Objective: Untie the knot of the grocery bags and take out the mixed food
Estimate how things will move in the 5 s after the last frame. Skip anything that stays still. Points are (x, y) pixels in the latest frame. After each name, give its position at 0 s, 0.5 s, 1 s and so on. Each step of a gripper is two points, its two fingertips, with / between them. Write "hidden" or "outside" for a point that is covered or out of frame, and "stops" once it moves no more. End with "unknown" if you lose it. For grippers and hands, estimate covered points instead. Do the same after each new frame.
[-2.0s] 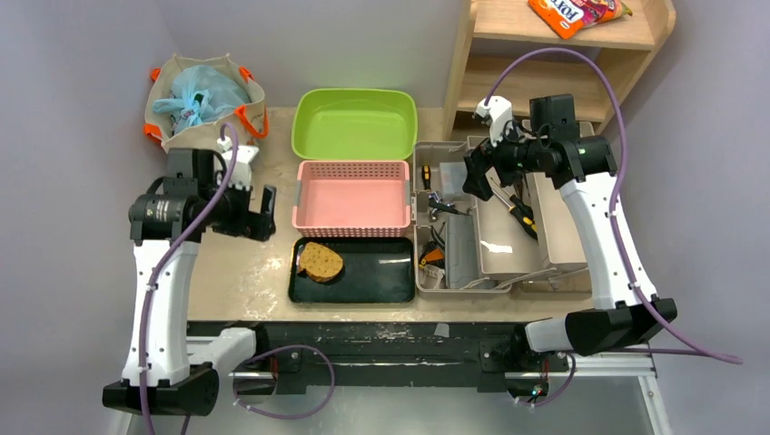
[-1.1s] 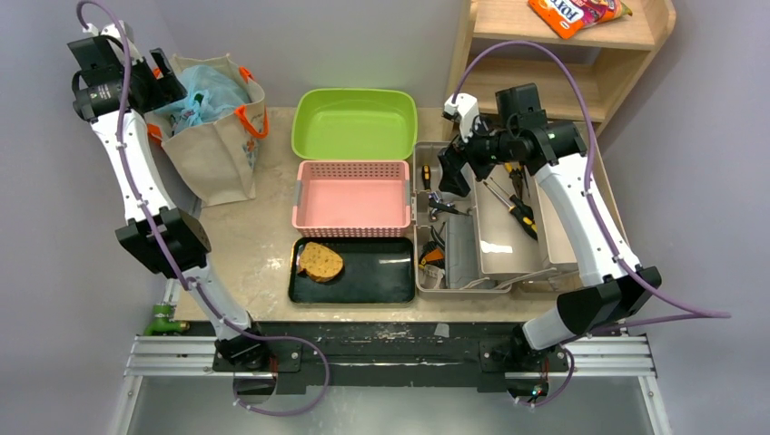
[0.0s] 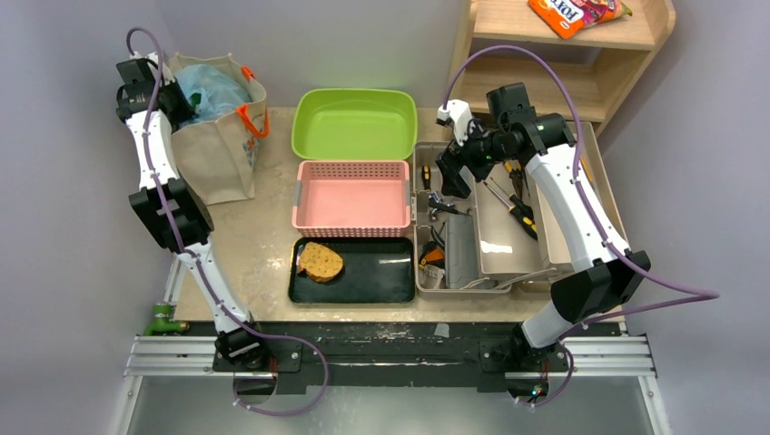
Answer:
light blue plastic grocery bag: (207, 112) (196, 90) (181, 63) (166, 86) (201, 205) (214, 257) (228, 247) (219, 236) (229, 250) stops
round orange pastry: hidden hidden hidden (178, 111) (204, 235) (225, 278) (238, 267) (232, 252) (238, 264) stops
robot's left gripper: (195, 112)/(195, 112) (178, 64)/(179, 63) outside outside (156, 161)/(156, 161) (193, 228)/(193, 228) (196, 203)/(196, 203) (213, 230)/(234, 230) (182, 221)/(220, 225) (186, 241)/(203, 242) (177, 239)/(207, 243)
robot's right gripper: (443, 190)/(462, 165) (443, 191)/(462, 165) (442, 192)/(460, 167) (421, 182)/(436, 156) (361, 185)/(371, 156) (289, 190)/(301, 168) (270, 203)/(281, 181) (267, 208)/(277, 185) (255, 229)/(263, 202) (232, 221)/(242, 191) (227, 247)/(238, 215)

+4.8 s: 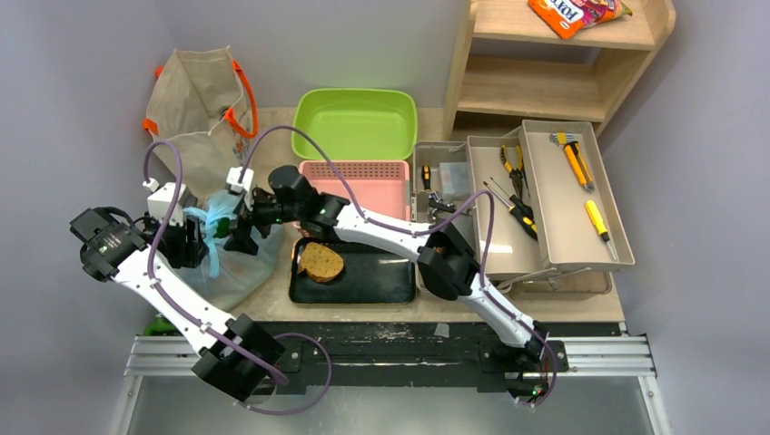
robot's left gripper: (188, 247)/(207, 249) (172, 233)/(205, 239) (184, 241)/(184, 241) (169, 246)/(169, 246) (194, 256)/(194, 256) (189, 247)/(189, 247) (189, 240)/(189, 240) (153, 214)/(153, 214) (128, 214)/(160, 222) (194, 231)/(225, 232) (206, 260)/(226, 239)
robot's right gripper: (224, 245)/(233, 214) (227, 233)/(236, 213) (234, 222)/(234, 222) (253, 214)/(253, 214) (242, 223)/(253, 195) (230, 224)/(240, 194) (239, 213)/(242, 206) (248, 179)/(248, 179) (250, 201)/(250, 201) stops

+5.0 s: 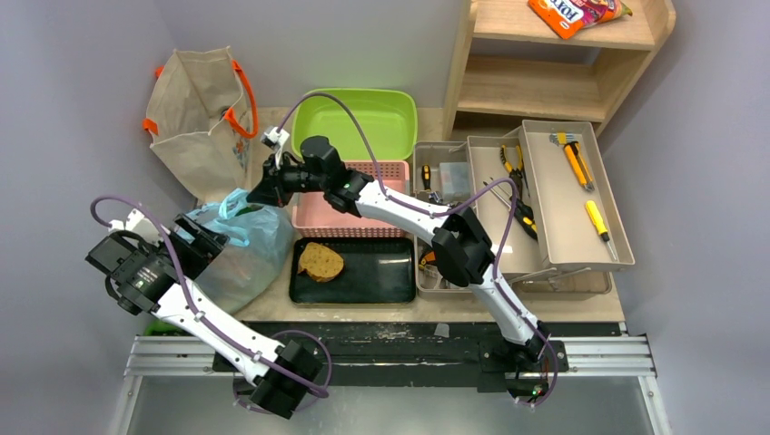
light blue plastic grocery bag: (236, 251) (228, 243) (229, 244) (232, 246) (229, 246) (228, 243) (231, 235) (230, 232) (214, 225) (216, 228) (218, 231)
round orange pastry: (238, 262) (237, 257) (241, 258) (245, 260) (246, 260) (247, 260) (247, 256) (247, 251) (232, 243) stops
robot's left gripper: (205, 259)/(224, 238) (176, 188)/(176, 188) (186, 224)/(186, 224) (184, 220)/(184, 220) (176, 215)/(176, 215) (172, 211)/(172, 211) (172, 214)/(172, 214) (172, 217)/(172, 217) (135, 180)/(135, 180) (133, 236)/(172, 224) (147, 238)/(177, 217)
robot's right gripper: (247, 199)/(247, 199) (255, 184)/(255, 184) (260, 179)/(264, 175) (253, 163)/(274, 142) (221, 223)/(240, 188) (249, 194)/(265, 175) (267, 153)/(269, 152) (249, 125)/(250, 125) (248, 131)/(248, 131) (243, 158)/(243, 158) (243, 162)/(243, 162)

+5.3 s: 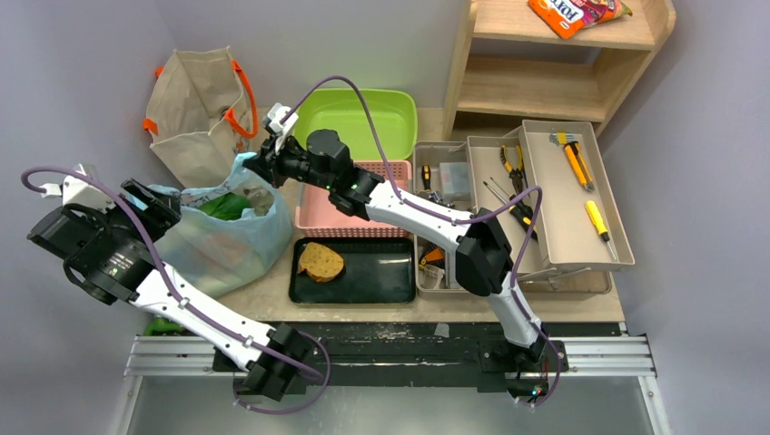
light blue plastic grocery bag: (219, 233) (209, 232) (175, 231) (204, 226) (222, 249) stops
round orange pastry: (232, 250) (224, 246) (201, 246) (217, 244) (223, 253) stops
robot's left gripper: (154, 215)/(176, 198) (128, 171)/(128, 171) (107, 148)/(107, 148) (117, 176)/(117, 176) (182, 273)/(182, 273) (189, 328)/(189, 328) (117, 246)/(161, 261) (196, 228)/(201, 231) (193, 245)/(199, 247) (198, 243)/(218, 254) (220, 250)/(234, 260)
robot's right gripper: (243, 162)/(243, 162) (239, 153)/(239, 153) (229, 117)/(229, 117) (230, 139)/(230, 139) (256, 183)/(256, 183) (246, 174)/(246, 174) stops

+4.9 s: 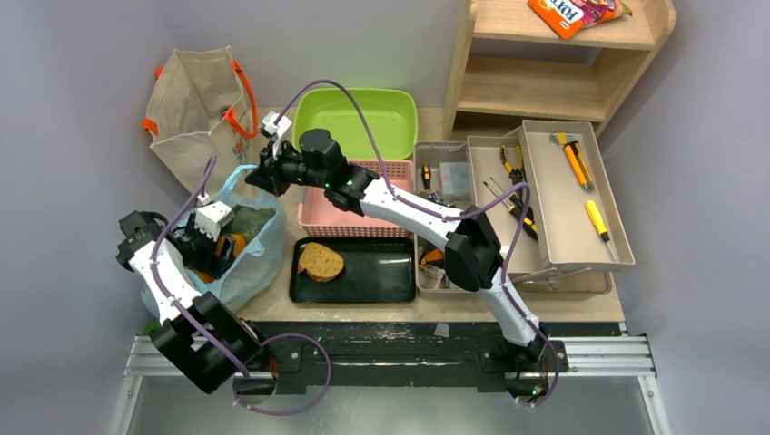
round orange pastry: (221, 257) (217, 255) (217, 255) (217, 256) (219, 258) (216, 256) (218, 239) (231, 226) (246, 203) (294, 213) (312, 219)
robot's left gripper: (218, 249)/(237, 262) (221, 245)/(221, 245) (211, 235)/(223, 243) (206, 241)/(229, 254) (208, 246)/(238, 264) (219, 255)/(224, 258) (208, 230)/(209, 231) (220, 222)/(222, 223) (235, 197)/(236, 198) (286, 212)/(287, 213) (292, 205)/(302, 217)
robot's right gripper: (246, 179)/(246, 179) (248, 179)/(248, 179) (249, 180)/(249, 180) (249, 180)/(249, 180) (250, 183)/(250, 183) (251, 186)/(251, 186) (251, 186)/(251, 186) (241, 186)/(258, 166) (307, 168)/(323, 133) (328, 230)/(333, 186) (327, 210)/(327, 210)

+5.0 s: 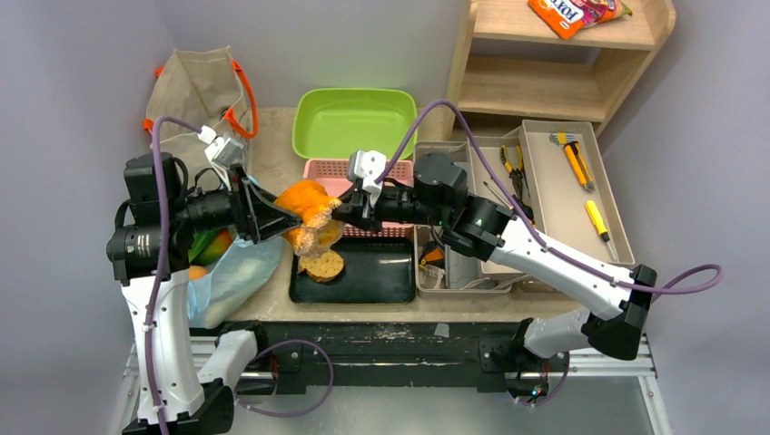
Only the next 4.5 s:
round orange pastry: (309, 219) (352, 233) (371, 261) (381, 271) stops
robot's left gripper: (294, 207)/(302, 217) (222, 176)/(259, 186) (193, 190)/(233, 184) (201, 195)/(235, 192) (219, 222)/(221, 222) (212, 226)/(216, 227) (231, 265)/(237, 270) (236, 298)/(246, 312) (222, 244)/(245, 256) (222, 240)/(244, 251)
robot's right gripper: (325, 210)/(326, 209) (364, 230)/(364, 230) (386, 262)/(386, 262) (366, 259)/(374, 237) (297, 209)/(309, 180) (251, 211)/(264, 190) (251, 190)/(251, 190) (261, 201)/(261, 201) (261, 195)/(261, 195) (274, 217)/(274, 217)

